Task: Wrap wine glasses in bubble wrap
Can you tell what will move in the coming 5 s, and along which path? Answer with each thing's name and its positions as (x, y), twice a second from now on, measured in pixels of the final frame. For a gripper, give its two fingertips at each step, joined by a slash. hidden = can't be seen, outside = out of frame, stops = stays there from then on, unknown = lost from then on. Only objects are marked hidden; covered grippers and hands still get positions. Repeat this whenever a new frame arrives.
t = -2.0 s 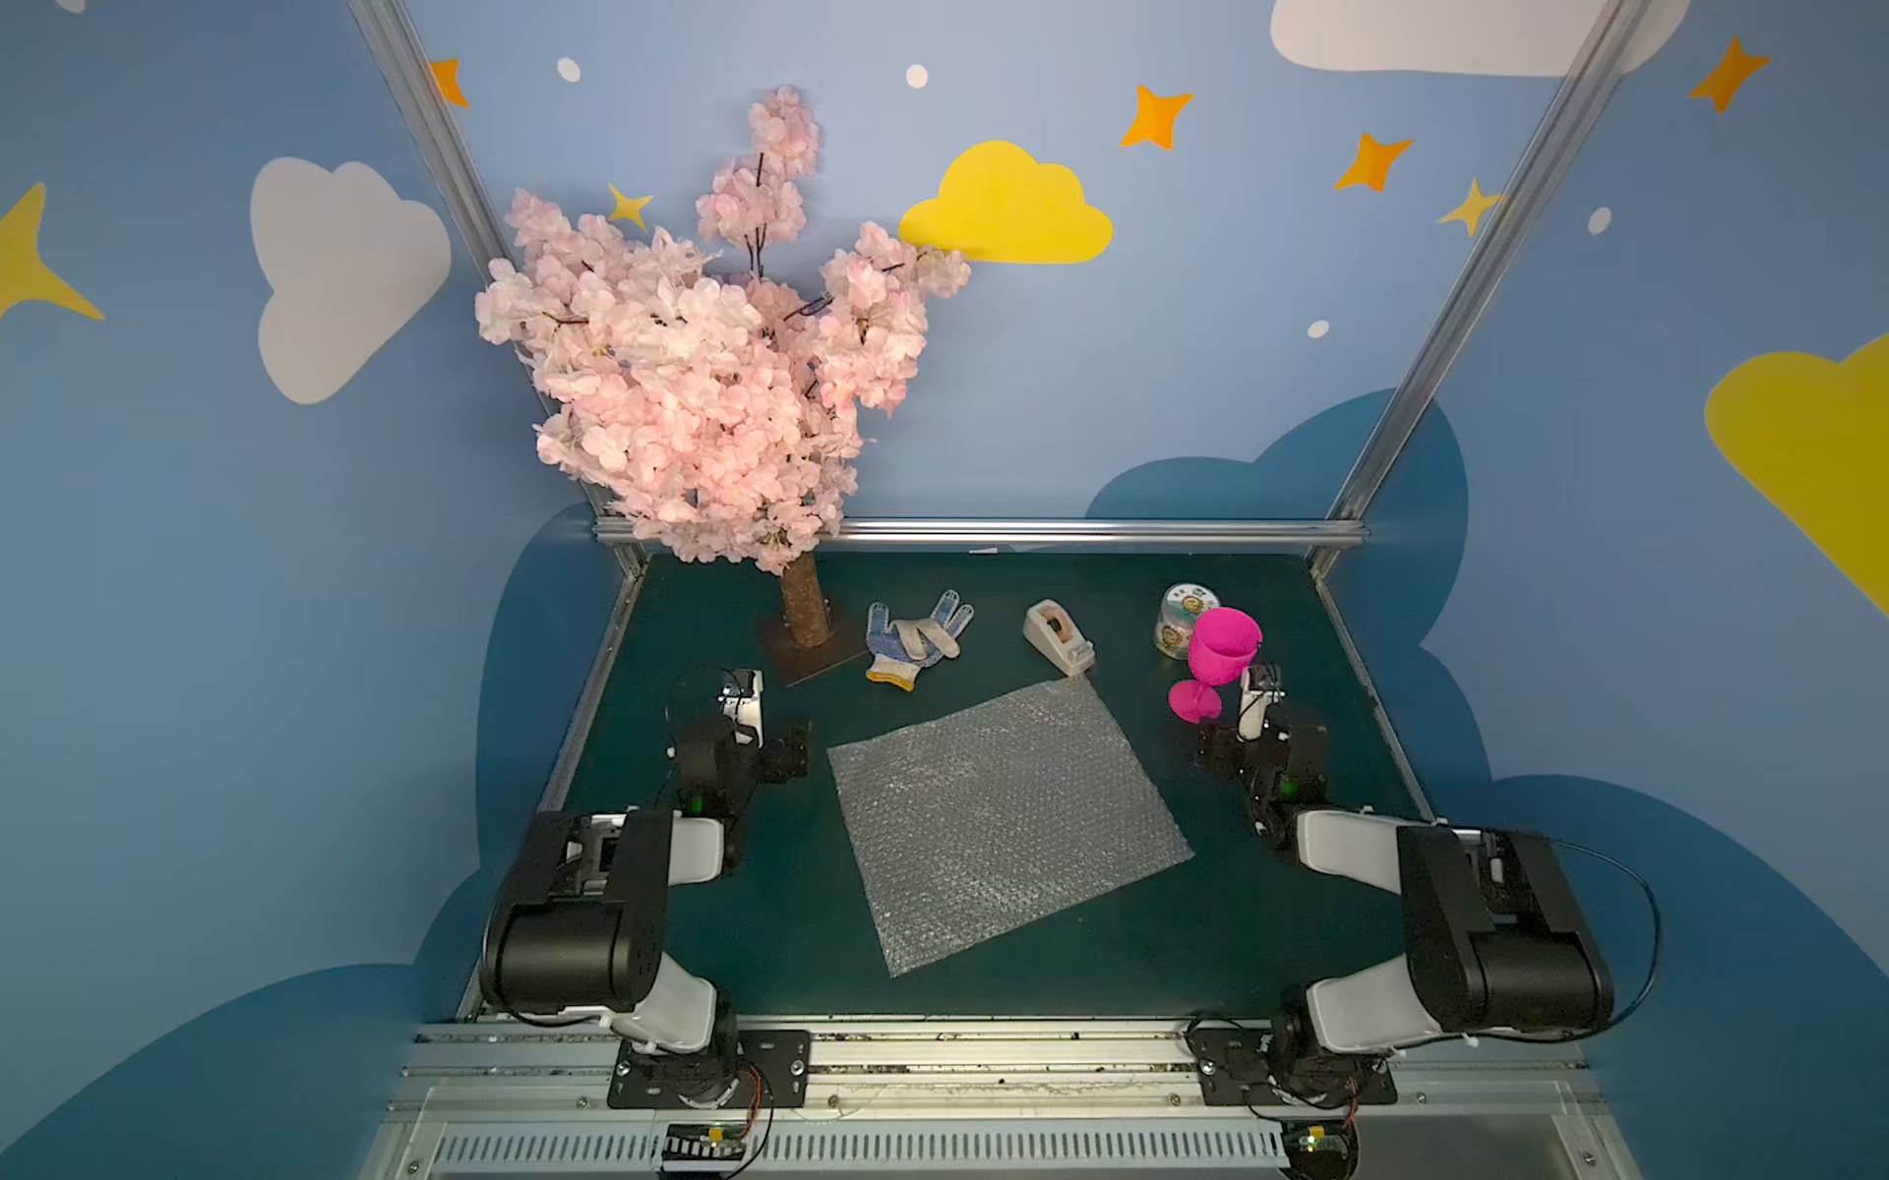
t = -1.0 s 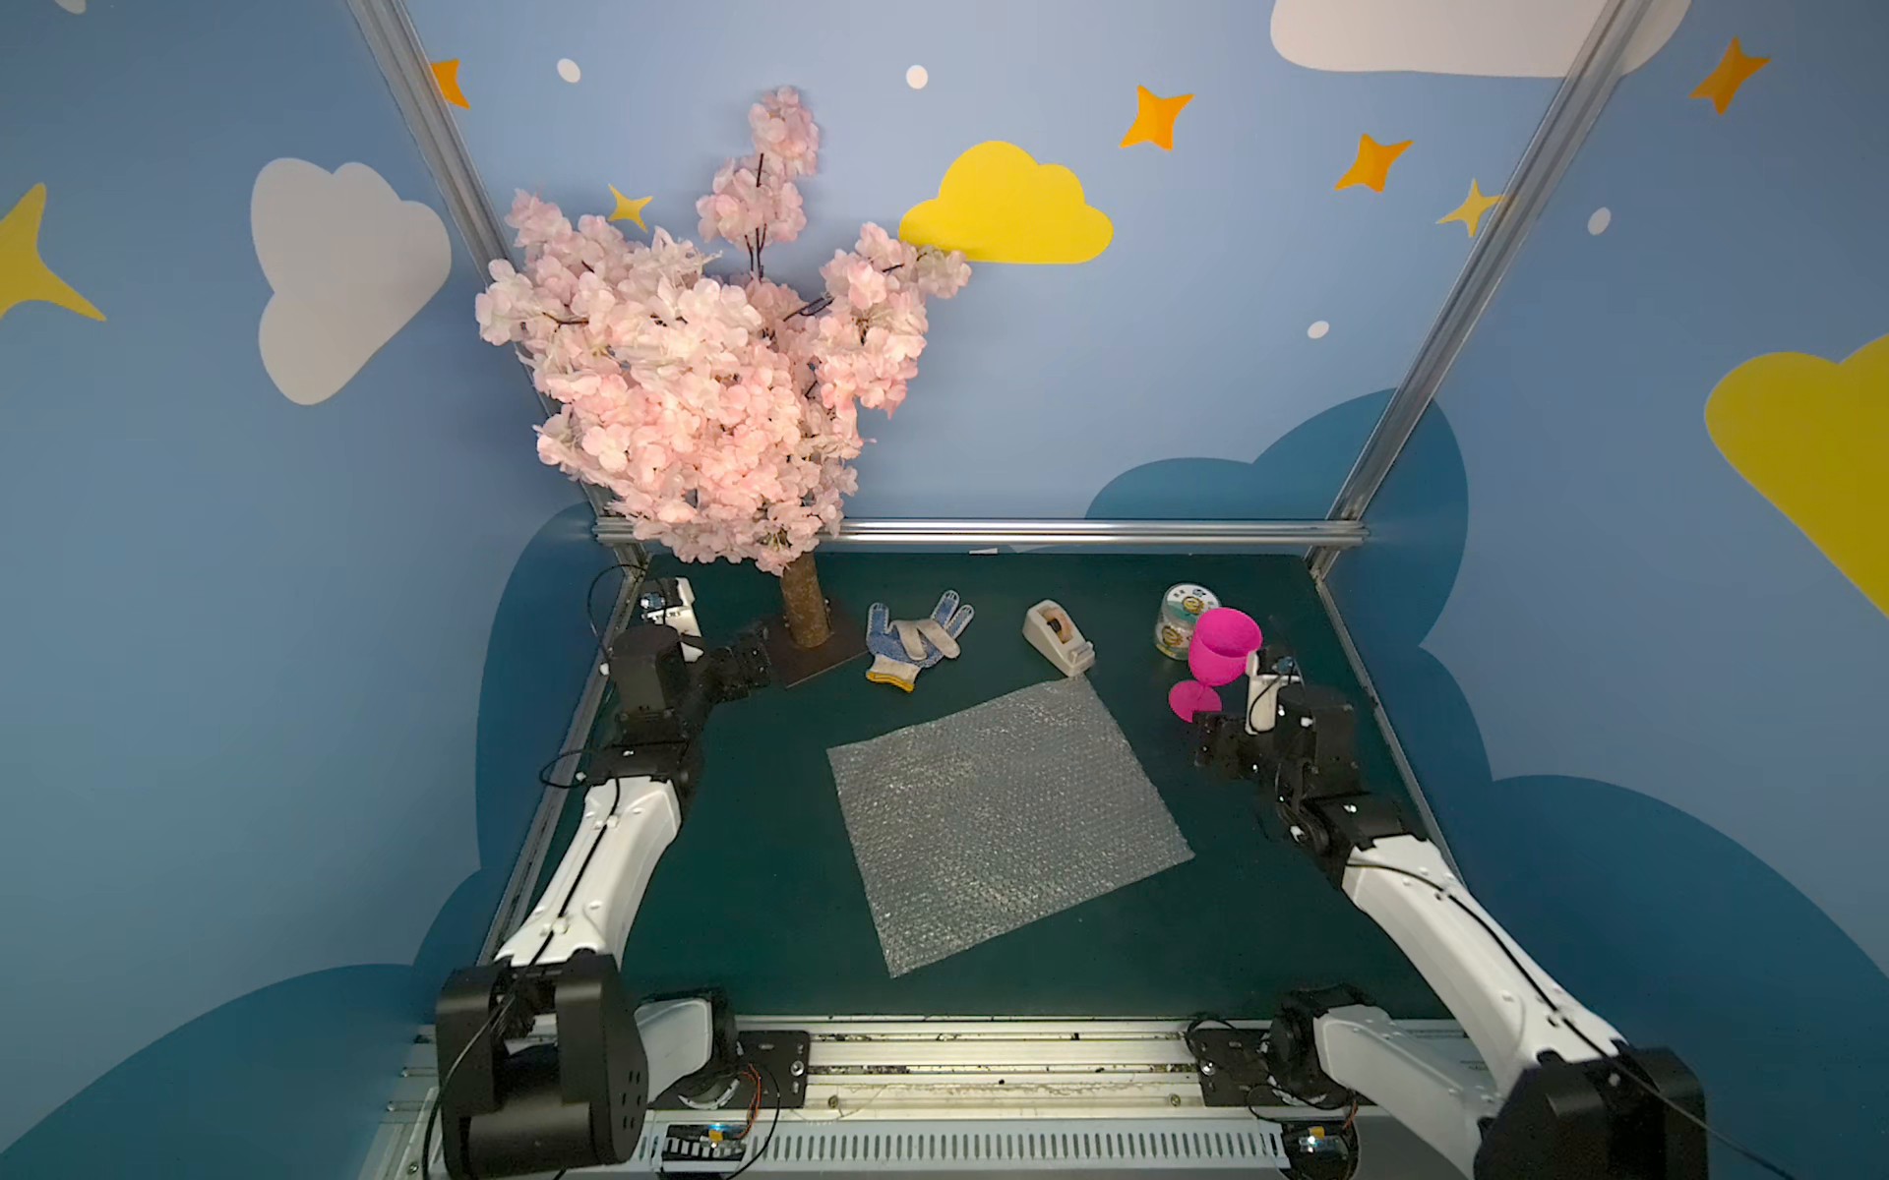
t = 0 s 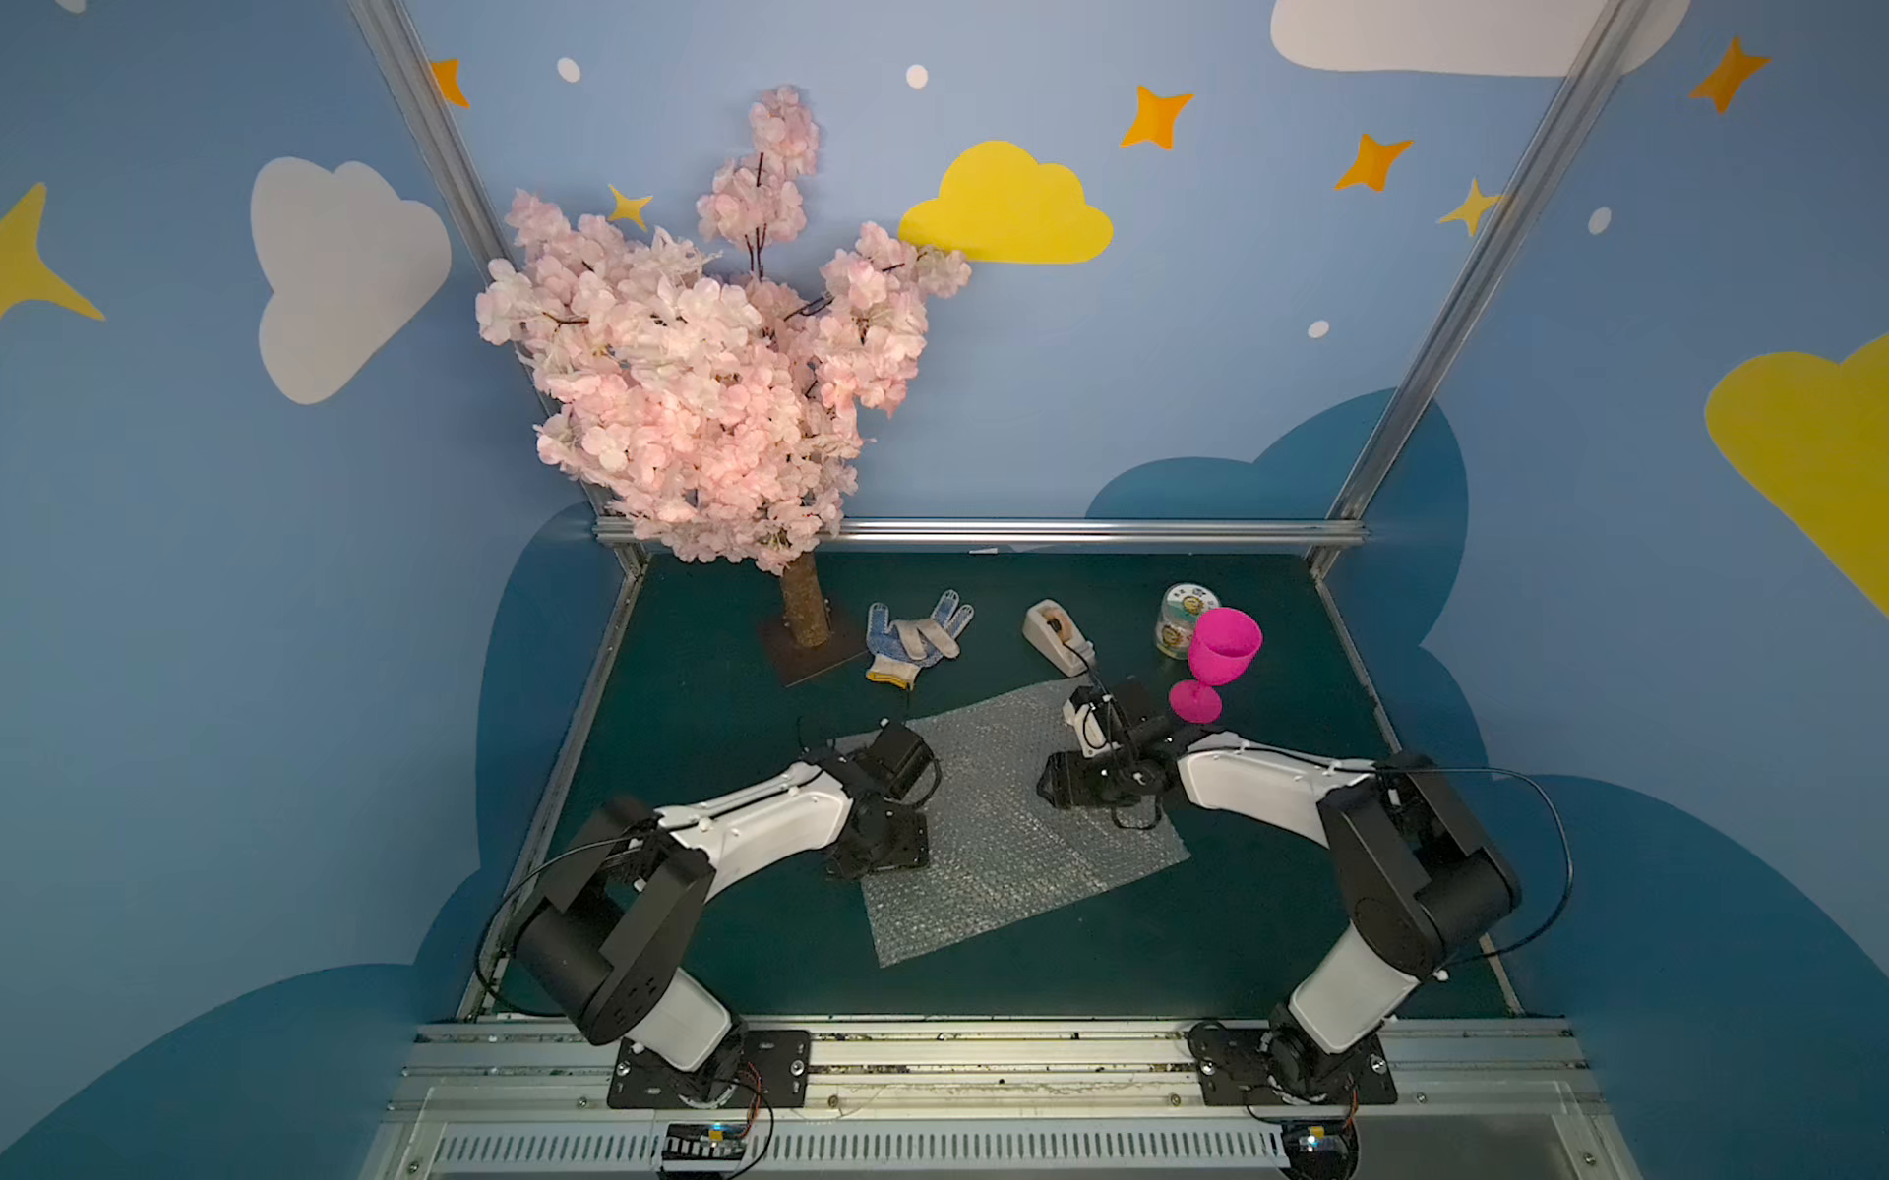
pink wine glass: (1213, 661) (1213, 661) (1213, 661) (1213, 661) (1213, 661) (1213, 655) (1191, 652) (1124, 678) (1065, 707) (1036, 720) (1032, 718)
bubble wrap sheet: (1001, 814) (983, 817) (1030, 850) stops
robot's left gripper: (860, 865)/(916, 858) (835, 815)/(888, 806) (833, 808)/(888, 804) (865, 789)/(924, 791) (844, 772)/(903, 770) (847, 763)/(905, 763) (864, 721)/(920, 727) (1012, 716)/(1050, 738) (1000, 756)/(1025, 769) (999, 752)/(1015, 760) (1003, 750)/(1003, 750)
robot's right gripper: (1039, 792)/(1078, 792) (997, 837)/(1044, 834) (1077, 793)/(1141, 799) (1189, 747)/(1251, 770) (1266, 627)/(1312, 651) (1251, 628)/(1285, 642) (1260, 631)/(1260, 631) (1210, 630)/(1211, 630) (1076, 680)/(1076, 680) (1060, 684)/(1060, 684) (1053, 678)/(1056, 678)

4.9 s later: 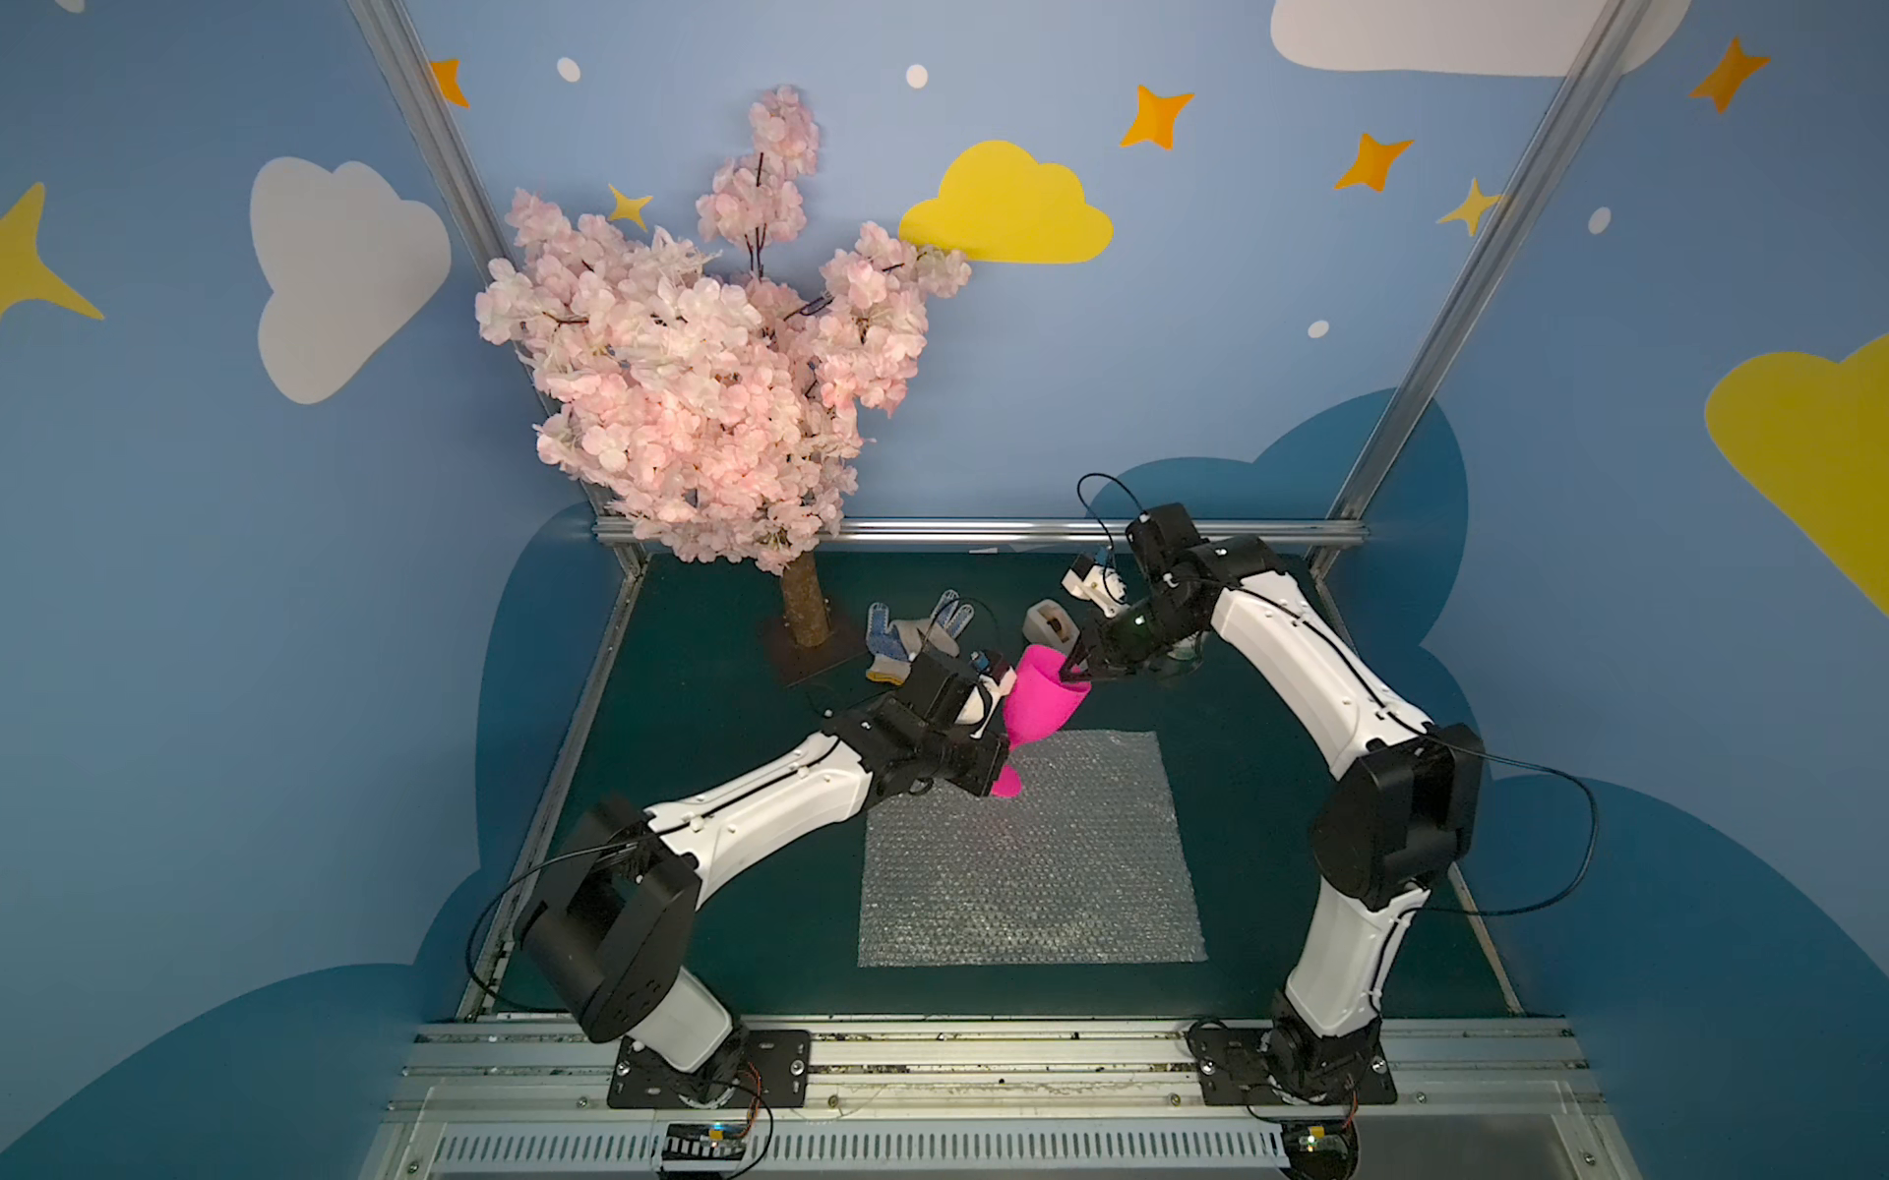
pink wine glass: (1036, 711) (1015, 745) (1003, 794) (987, 834) (982, 858) stops
robot's left gripper: (1004, 751)/(1006, 752) (993, 765)/(994, 765) (952, 768)/(954, 769) (919, 770)/(922, 770) (912, 784)/(918, 785) (907, 802)/(929, 802) (839, 804)/(879, 795) (825, 797)/(866, 788) (812, 784)/(851, 775) (818, 786)/(856, 778) (833, 853)/(877, 841)
robot's right gripper: (1059, 677)/(1060, 677) (1037, 697)/(1038, 697) (1022, 750)/(1023, 751) (995, 787)/(995, 787) (979, 812)/(993, 811) (1012, 734)/(1046, 735) (990, 892)/(1028, 894) (946, 899)/(978, 902) (958, 898)/(971, 900) (965, 890)/(974, 890) (961, 896)/(994, 895)

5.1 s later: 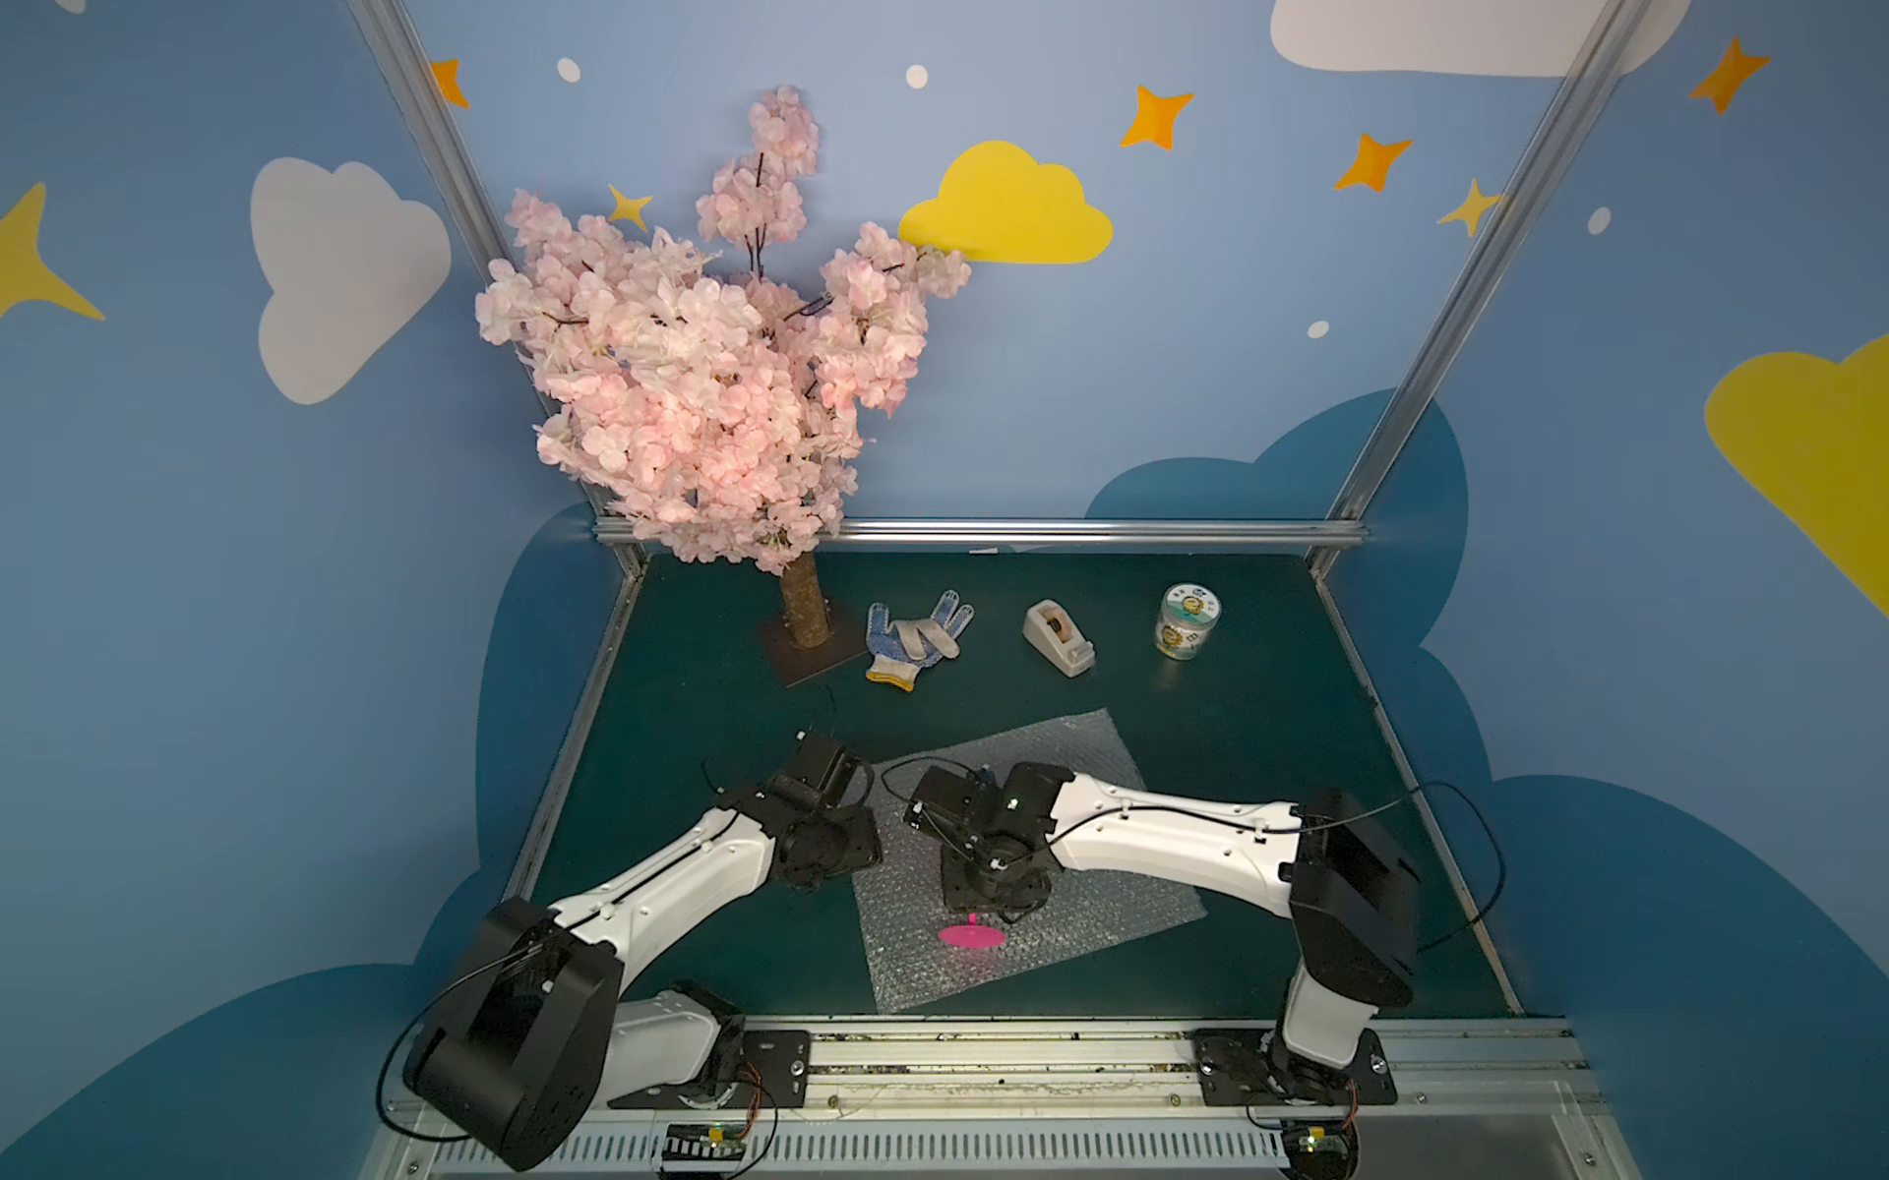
pink wine glass: (971, 855) (971, 855) (968, 853) (959, 870) (959, 870) (959, 870) (962, 865) (979, 855) (990, 850) (1004, 850) (1009, 850)
bubble wrap sheet: (1015, 861) (1015, 861) (1015, 861) (1015, 858) (1015, 858) (1015, 858) (1018, 854) (1030, 848) (1050, 842) (1063, 838) (1066, 838)
robot's left gripper: (836, 859)/(879, 846) (844, 854)/(877, 843) (841, 844)/(872, 834) (849, 825)/(878, 819) (836, 822)/(870, 812) (855, 888)/(876, 876) (870, 881)/(877, 878) (923, 811)/(925, 811) (987, 819)/(990, 818) (1047, 823)/(1049, 823) (1046, 827)/(1048, 827)
robot's right gripper: (960, 898)/(994, 898) (967, 906)/(981, 907) (975, 902)/(981, 902) (974, 916)/(979, 914) (962, 917)/(980, 914) (971, 871)/(1007, 868) (1020, 863)/(1053, 864) (1034, 835)/(1063, 839) (1051, 835)/(1077, 845) (1113, 826)/(1138, 843) (1044, 864)/(1062, 877)

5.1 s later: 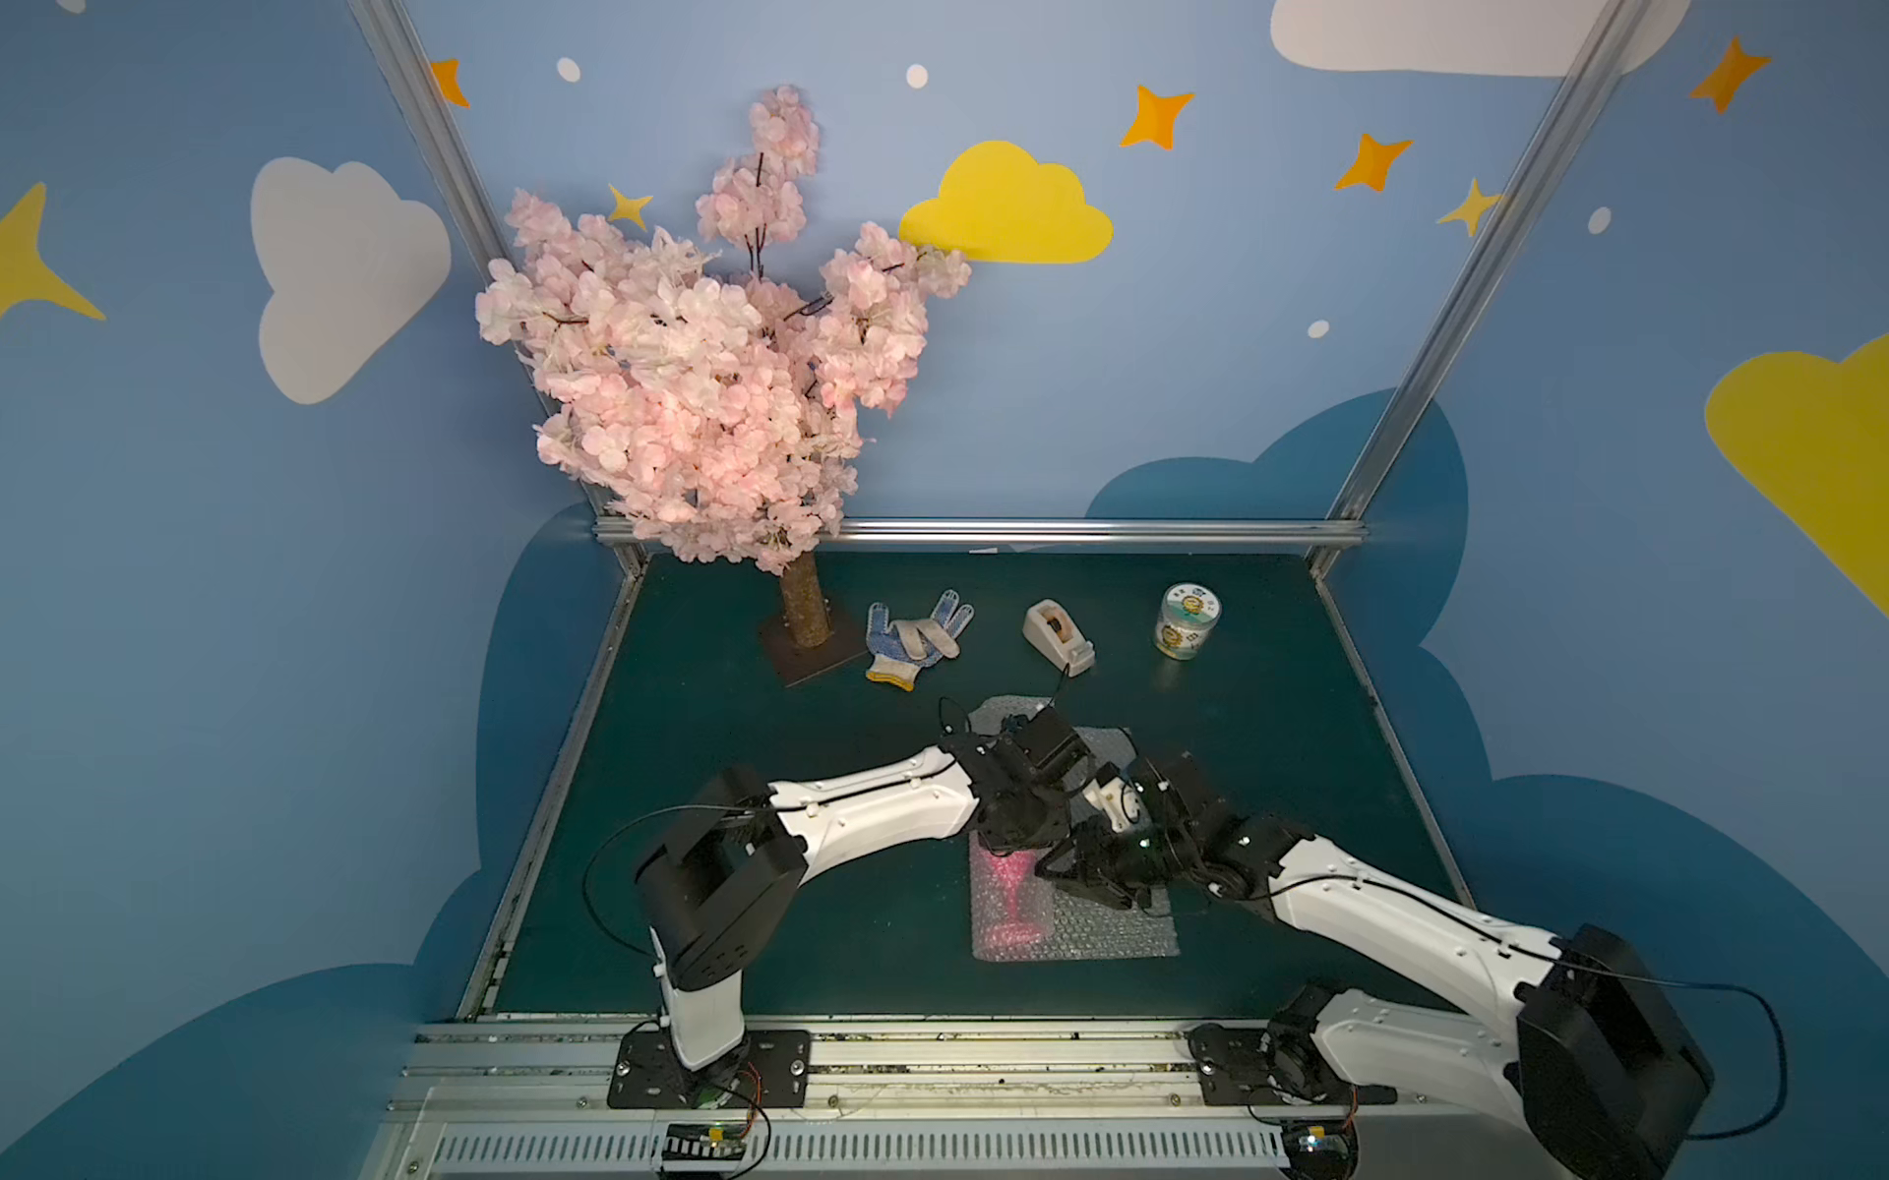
pink wine glass: (1009, 850) (998, 850) (995, 848) (992, 847) (982, 848) (973, 849) (968, 847) (967, 843) (965, 838) stops
bubble wrap sheet: (1066, 838) (1048, 835) (1046, 832) (1045, 829) (1032, 829) (1019, 829) (1012, 829) (1010, 827) (1006, 823) (1003, 817) (977, 814)
robot's left gripper: (1044, 827)/(1047, 827) (1028, 827)/(1049, 824) (963, 802)/(1008, 796) (939, 812)/(1013, 813) (934, 812)/(1006, 819) (933, 813)/(1003, 820) (929, 817)/(995, 822) (933, 814)/(996, 821) (929, 812)/(991, 817) stops
robot's right gripper: (1038, 870)/(1057, 883) (1038, 883)/(1040, 884) (1037, 883)/(1038, 884) (1032, 878)/(1033, 879) (1054, 861)/(1073, 874) (1045, 870)/(1049, 872) (1020, 874)/(1036, 883) (1086, 844)/(1119, 860) (1040, 813)/(1065, 828) (1046, 830)/(1052, 835) (998, 827)/(1003, 829)

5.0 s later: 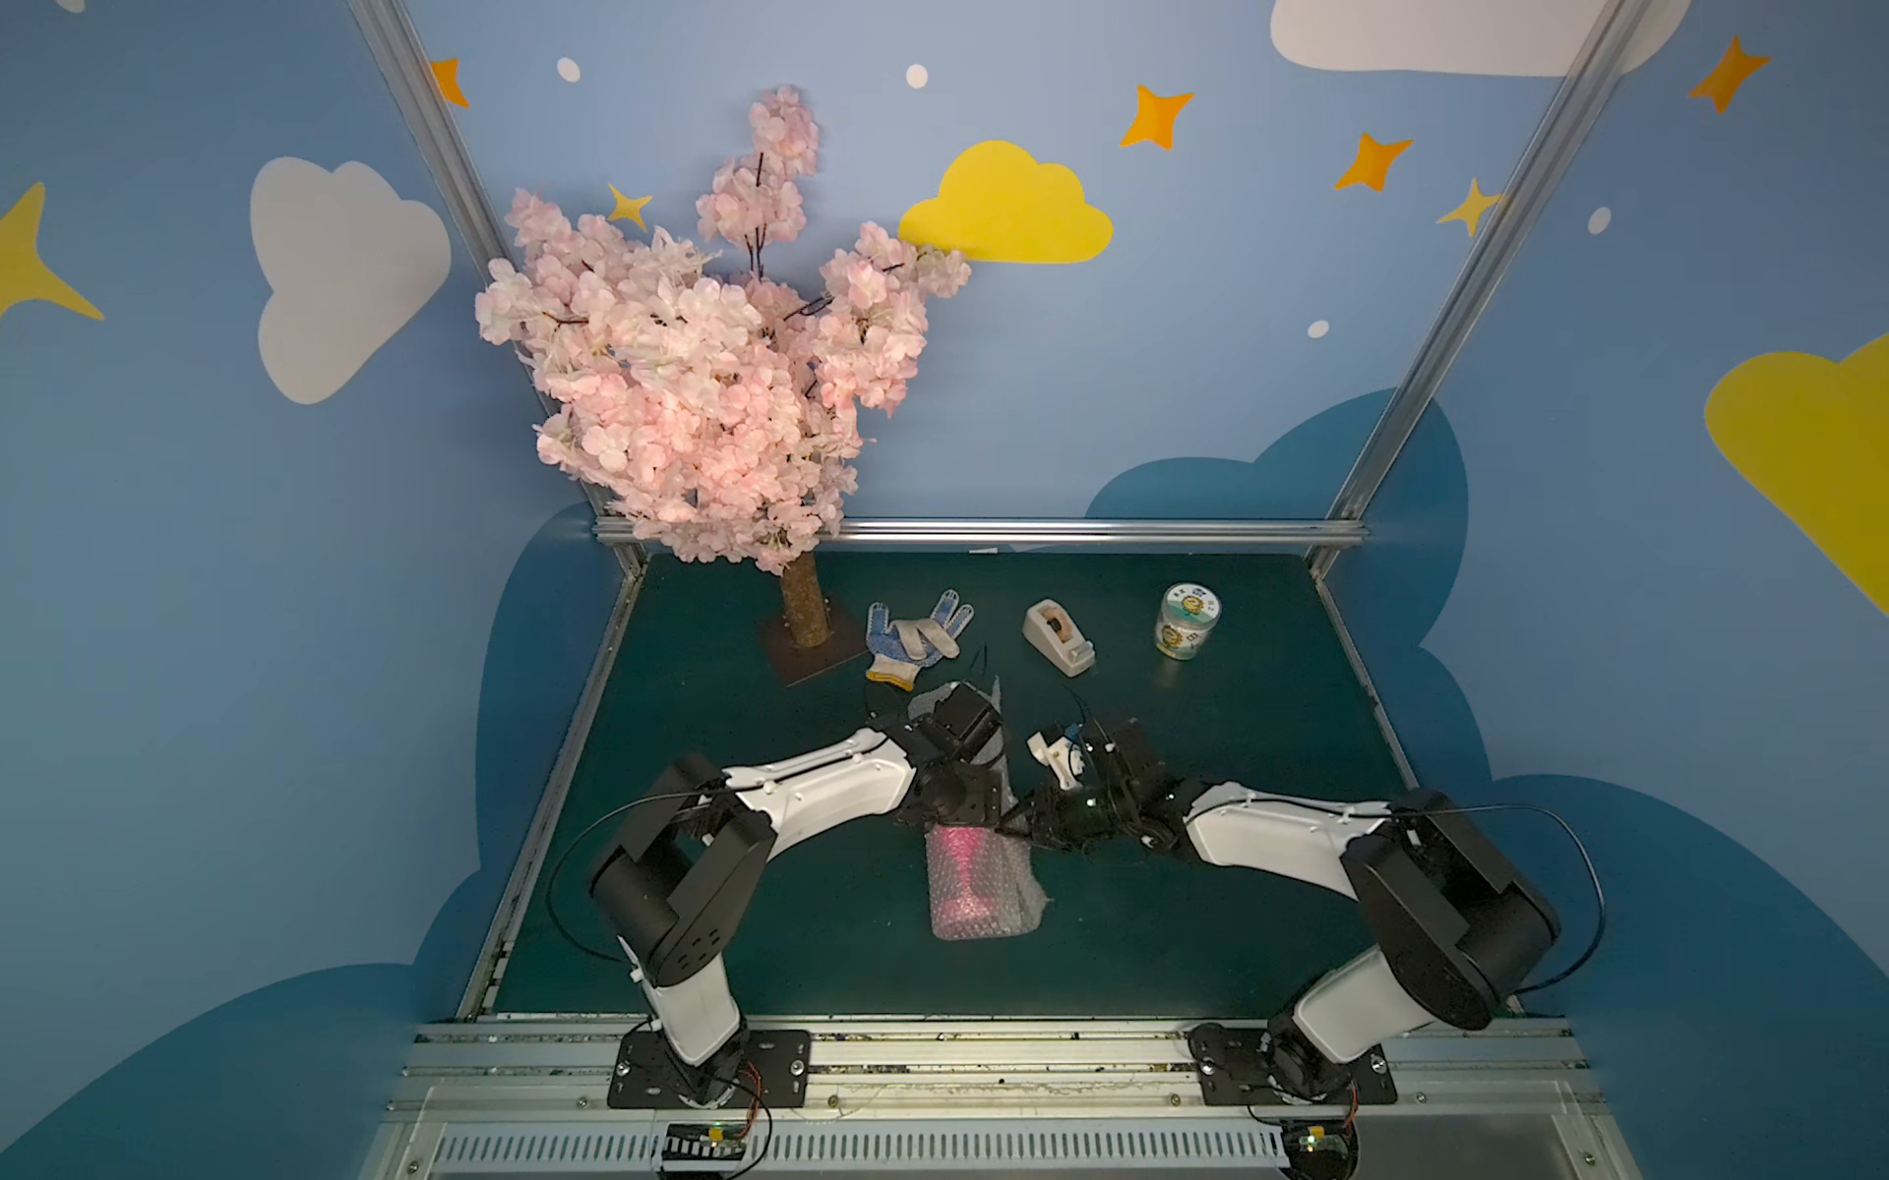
robot's left gripper: (930, 806)/(989, 807) (926, 803)/(990, 797) (912, 806)/(965, 799) (919, 797)/(960, 792) (926, 794)/(964, 788) (930, 791)/(967, 788) (933, 789)/(969, 787) (933, 789)/(968, 789) (933, 788)/(969, 787) (914, 802)/(956, 792) (905, 791)/(954, 775)
robot's right gripper: (998, 827)/(1003, 829) (985, 833)/(988, 835) (988, 833)/(992, 835) (964, 804)/(968, 805) (1022, 793)/(1047, 802) (1057, 806)/(1084, 818) (1032, 804)/(1042, 812) (1043, 814)/(1045, 816) (987, 798)/(990, 799) (957, 822)/(959, 822) (952, 819)/(953, 819)

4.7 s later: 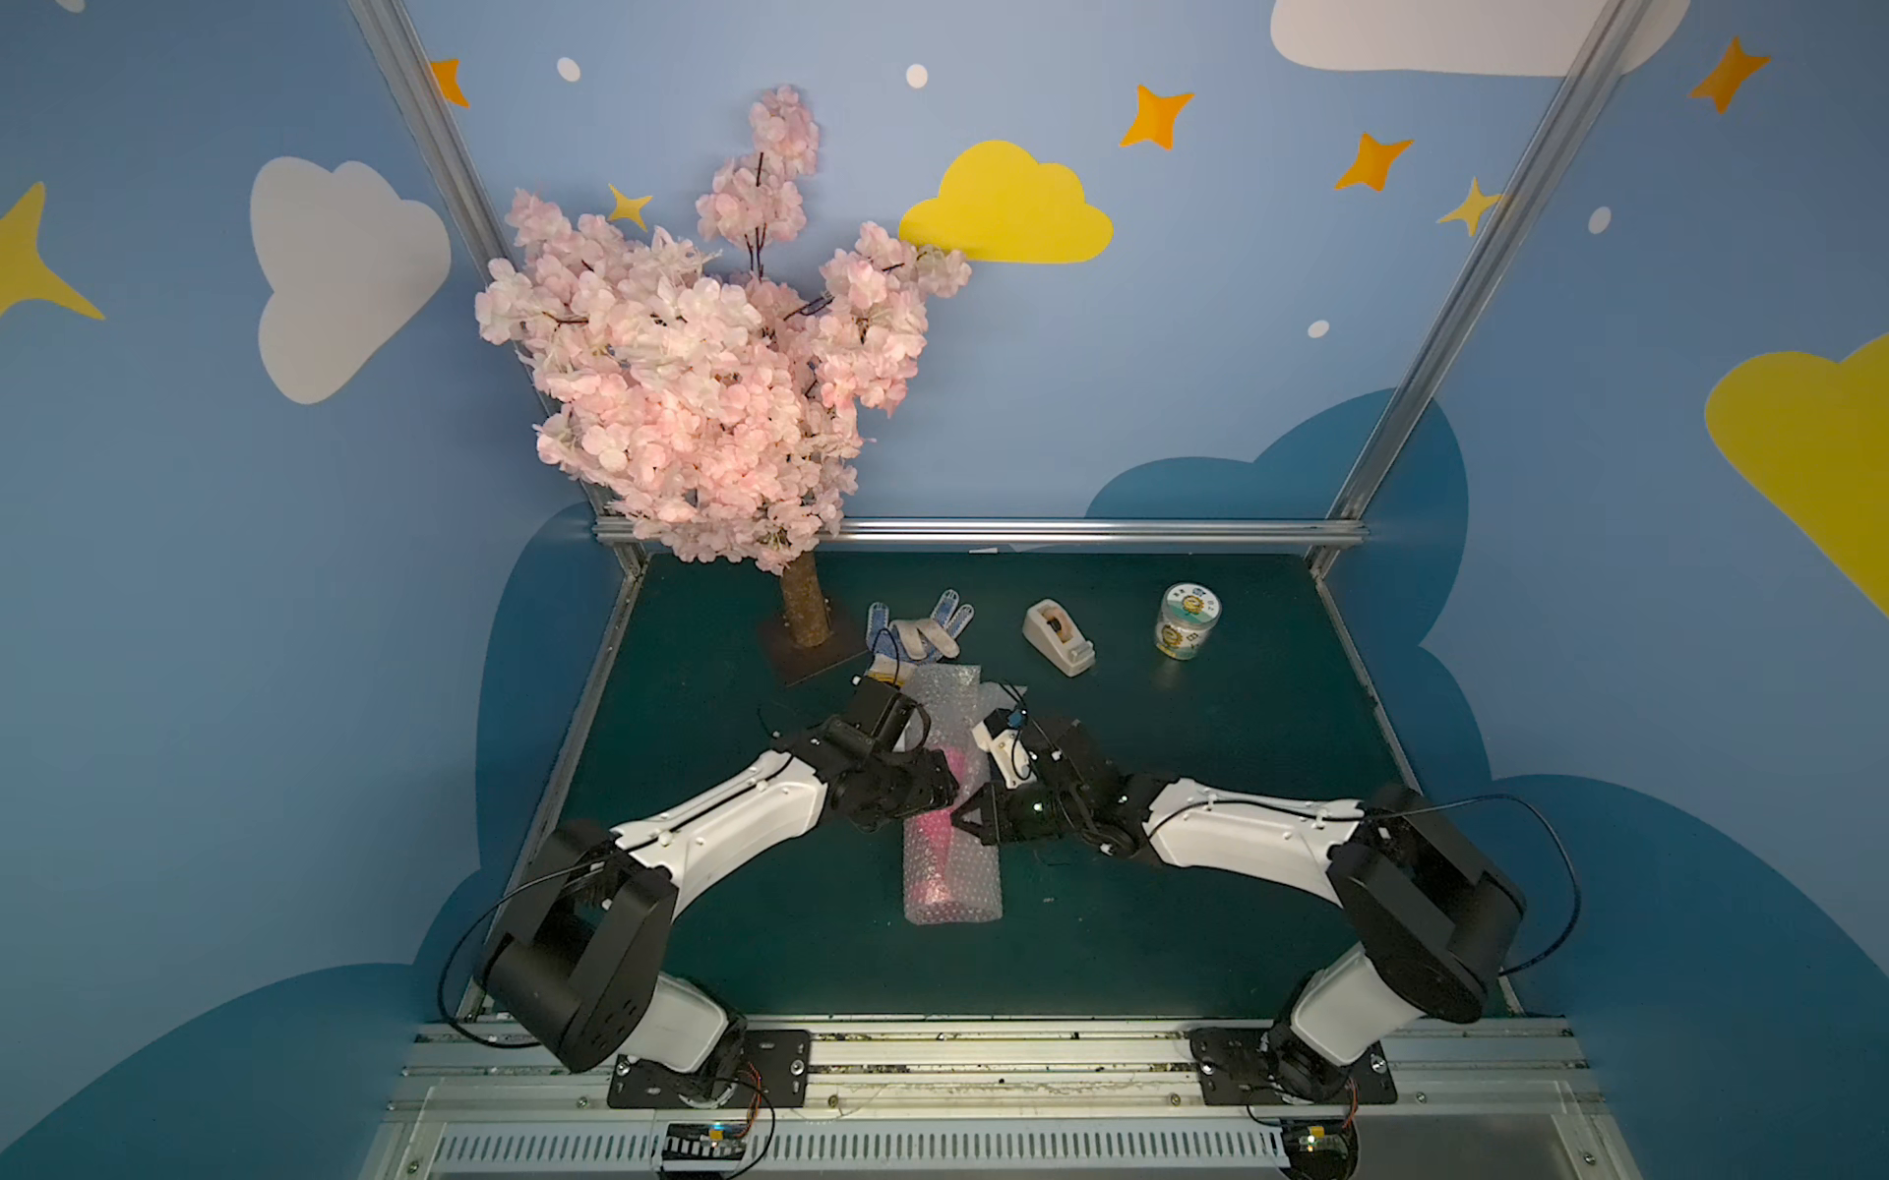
robot's left gripper: (908, 801)/(956, 788) (911, 797)/(960, 781) (920, 792)/(968, 778) (923, 788)/(954, 781) (926, 788)/(951, 782) (931, 789)/(951, 785) stops
robot's right gripper: (952, 821)/(953, 820) (950, 819)/(952, 819) (941, 822)/(942, 822) (931, 822)/(940, 820) (979, 779)/(990, 779) (978, 761)/(990, 763) (949, 738)/(959, 740) (925, 723)/(935, 725) (1009, 665)/(1028, 673) (1111, 684)/(1135, 716) (1063, 665)/(1083, 699)

